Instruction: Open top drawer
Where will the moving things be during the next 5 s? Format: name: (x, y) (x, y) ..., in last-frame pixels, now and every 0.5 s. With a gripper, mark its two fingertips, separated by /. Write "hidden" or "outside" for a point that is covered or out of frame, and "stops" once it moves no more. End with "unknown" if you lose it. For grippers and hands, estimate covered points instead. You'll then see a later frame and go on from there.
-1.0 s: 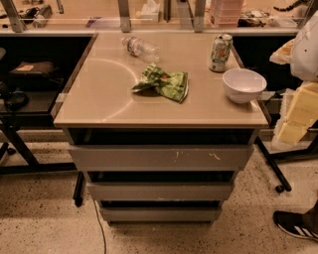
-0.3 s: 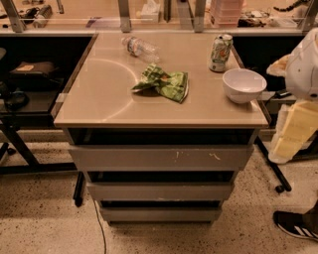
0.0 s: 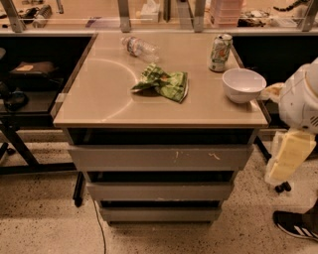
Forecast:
white robot gripper with yellow fingers: (258, 94)/(272, 181) (251, 121)/(264, 202) (243, 132)/(258, 208) (234, 135)/(250, 206) (224, 134)/(236, 201) (213, 134)/(222, 197) (205, 133)/(212, 193) (200, 134)/(206, 189) (199, 136)/(203, 184) (198, 143)/(199, 173) (200, 150)/(200, 171)

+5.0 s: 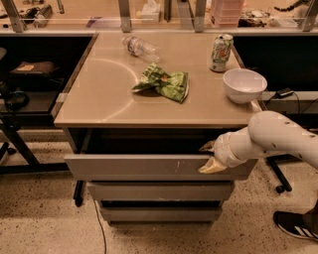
gray top drawer: (160, 154) (160, 154) (160, 156) (160, 159) (160, 164) (160, 167) (159, 169) (159, 170) (159, 173) (159, 177) (158, 182)
white robot gripper with yellow fingers: (200, 150)/(200, 171) (200, 150)/(200, 171) (202, 154)/(204, 177) (205, 160)/(208, 185) (207, 171)/(210, 189) (208, 176)/(211, 195) (209, 179)/(212, 199) (210, 180)/(212, 201) (211, 185)/(217, 217) (211, 191)/(219, 229) (216, 202)/(218, 228)

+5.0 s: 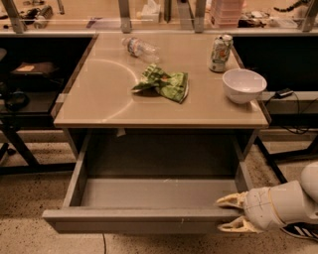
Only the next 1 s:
white robot gripper with yellow fingers: (216, 202)/(218, 228) (219, 209)/(222, 231) (218, 213)/(222, 236)

